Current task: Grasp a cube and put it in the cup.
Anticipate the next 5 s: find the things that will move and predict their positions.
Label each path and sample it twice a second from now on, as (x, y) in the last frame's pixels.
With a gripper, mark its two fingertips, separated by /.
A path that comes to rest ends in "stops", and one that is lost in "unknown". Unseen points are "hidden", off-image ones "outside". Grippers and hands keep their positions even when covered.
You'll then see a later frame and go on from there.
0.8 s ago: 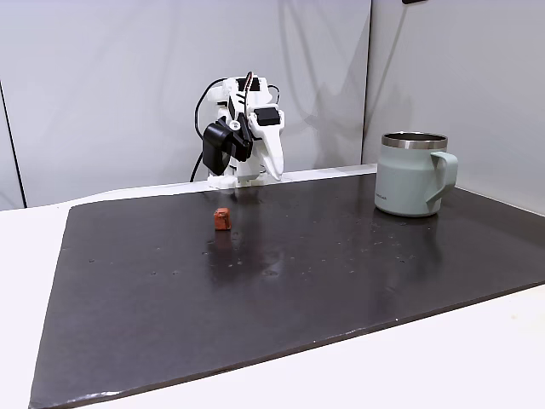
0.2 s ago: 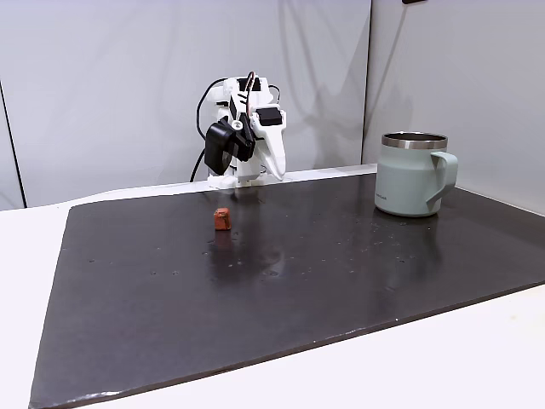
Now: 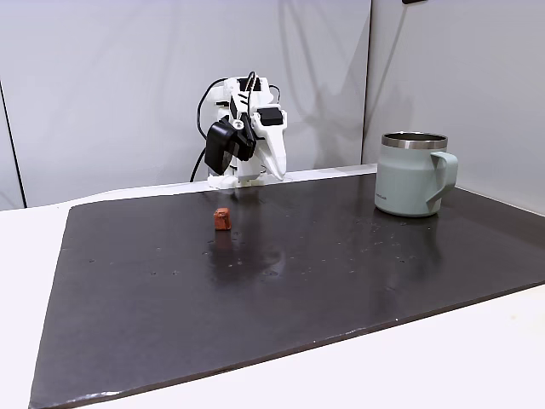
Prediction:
gripper: (281, 181)/(281, 181) (267, 147)/(267, 147) (234, 141)/(234, 141) (228, 160)/(228, 160) (226, 170)/(226, 170) (226, 175)/(218, 176) (226, 189)/(215, 194) (224, 205)/(213, 213) (223, 218)/(211, 230) (224, 224)/(212, 238) (222, 224)/(218, 229)

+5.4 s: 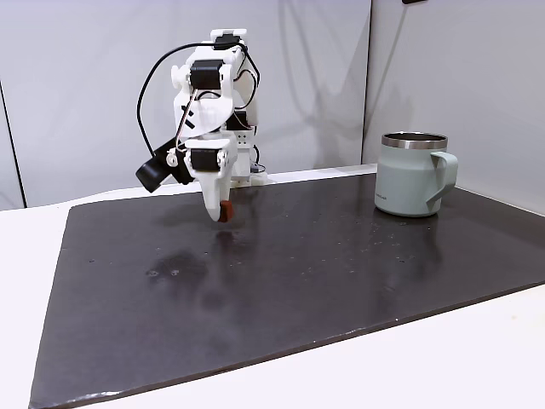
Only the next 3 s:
small red-brown cube: (223, 211) (234, 148) (266, 109) (317, 107) (373, 115) (418, 122) hidden
gripper: (222, 219)/(218, 223) (234, 149)/(231, 148) (251, 121)/(250, 119) (347, 103)/(351, 99) (412, 126)/(419, 123) (415, 129)/(422, 127) (409, 129)/(434, 122)

